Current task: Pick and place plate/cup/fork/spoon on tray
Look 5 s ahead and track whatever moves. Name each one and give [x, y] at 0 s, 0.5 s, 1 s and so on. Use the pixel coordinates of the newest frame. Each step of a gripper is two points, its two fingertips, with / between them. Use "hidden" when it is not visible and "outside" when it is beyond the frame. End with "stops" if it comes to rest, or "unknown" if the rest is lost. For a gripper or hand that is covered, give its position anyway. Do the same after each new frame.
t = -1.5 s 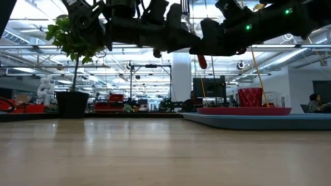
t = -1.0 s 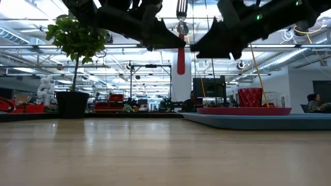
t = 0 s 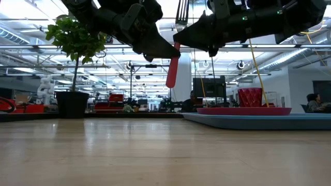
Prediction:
fork with red handle: [177, 41] [186, 37] [195, 34] [203, 31] [205, 33] [205, 33] [206, 34] [207, 35] [209, 35] [213, 36] [217, 37]
robot's left gripper: [179, 55]/[179, 54] [177, 52]/[178, 50] [176, 17]/[181, 15] [180, 31]/[188, 34] [190, 42]/[199, 48] [190, 50]/[198, 54] [192, 52]/[196, 54] [193, 52]/[196, 54] [194, 53]/[197, 55] [198, 51]/[201, 53] [205, 60]/[208, 60]
robot's right gripper: [173, 45]/[174, 47] [187, 38]/[187, 39] [204, 30]/[205, 31] [205, 36]/[205, 37] [206, 38]/[206, 39] [205, 39]/[206, 40] [205, 40]/[206, 41] [205, 39]/[206, 41] [203, 37]/[209, 42] [223, 30]/[224, 46] outside

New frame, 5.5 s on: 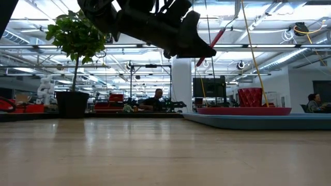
fork with red handle: [222, 31] [237, 24] [266, 43] [269, 77] [269, 90] [268, 97] [269, 101] [269, 105] stops
robot's left gripper: [212, 53]/[215, 52] [221, 43]/[224, 41] [253, 64]/[257, 63] [247, 95]/[251, 95] [249, 104]/[252, 105] [248, 113]/[251, 115] [244, 116]/[248, 118] [244, 121]/[248, 122] stops

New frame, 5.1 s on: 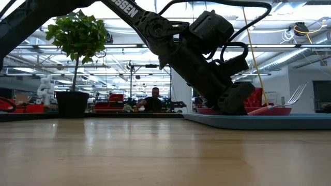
fork with red handle: [268, 107] [270, 116] [268, 118] stops
robot's left gripper: [242, 122]/[246, 124] [241, 122]/[247, 124] [235, 115]/[241, 118] [213, 74]/[216, 73] [185, 60]/[186, 60] [182, 32]/[183, 29] [187, 5]/[189, 1] [191, 2]/outside [192, 1]/outside [192, 3]/outside [194, 8]/[196, 5]

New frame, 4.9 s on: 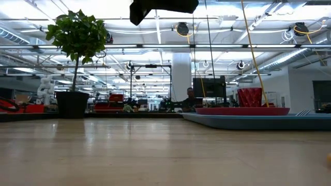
spoon with yellow handle: [330, 160] [330, 81] [317, 68] [277, 86] [275, 110] [278, 111] hidden hidden hidden hidden hidden
robot's left gripper: [194, 8]/[196, 5] [194, 9]/[195, 6] [192, 12]/[194, 9] [194, 26]/[196, 24] [194, 33]/[195, 31] [194, 33]/[196, 31] [194, 33]/[196, 31] [194, 33]/[196, 31] [194, 33]/[196, 31] [196, 30]/[198, 28] [196, 30]/[198, 28]
robot's right gripper: outside outside [330, 80]/[329, 80] [283, 92]/[282, 92] [282, 115]/[282, 114] [283, 119]/[282, 118] [283, 119]/[282, 118] [286, 120]/[283, 119] [289, 121]/[285, 120] [277, 123]/[274, 121] [277, 129]/[274, 126]

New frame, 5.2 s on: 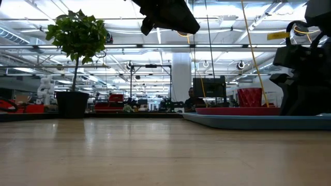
robot's left gripper: [196, 31]/[198, 29] [196, 31]/[198, 29] [196, 30]/[198, 29] [198, 28]/[199, 26] [198, 28]/[199, 27] [198, 29]/[199, 27] [197, 29]/[199, 27] [199, 21]/[201, 19] [187, 19]/[188, 18] [175, 46]/[176, 46] [157, 56]/[158, 56]
robot's right gripper: [280, 131]/[276, 128] [280, 131]/[276, 129] [287, 128]/[284, 127] [291, 130]/[288, 128] [293, 130]/[289, 128] [293, 130]/[289, 128] [290, 127]/[286, 125] [267, 84]/[264, 84] [258, 47]/[258, 47] [257, 58]/[257, 58] [268, 52]/[268, 52]

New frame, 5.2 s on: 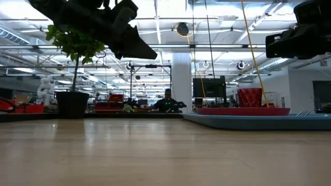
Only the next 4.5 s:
robot's left gripper: [157, 56]/[157, 55] [152, 62]/[153, 61] [137, 59]/[138, 58] [127, 57]/[127, 56] [120, 47]/[120, 46] [103, 51]/[102, 49] [90, 44]/[90, 44] [84, 34]/[84, 34] [74, 29]/[74, 29] [71, 27]/[71, 27]
robot's right gripper: [269, 54]/[269, 54] [261, 65]/[261, 65] [261, 63]/[261, 63] [263, 57]/[263, 57] stops

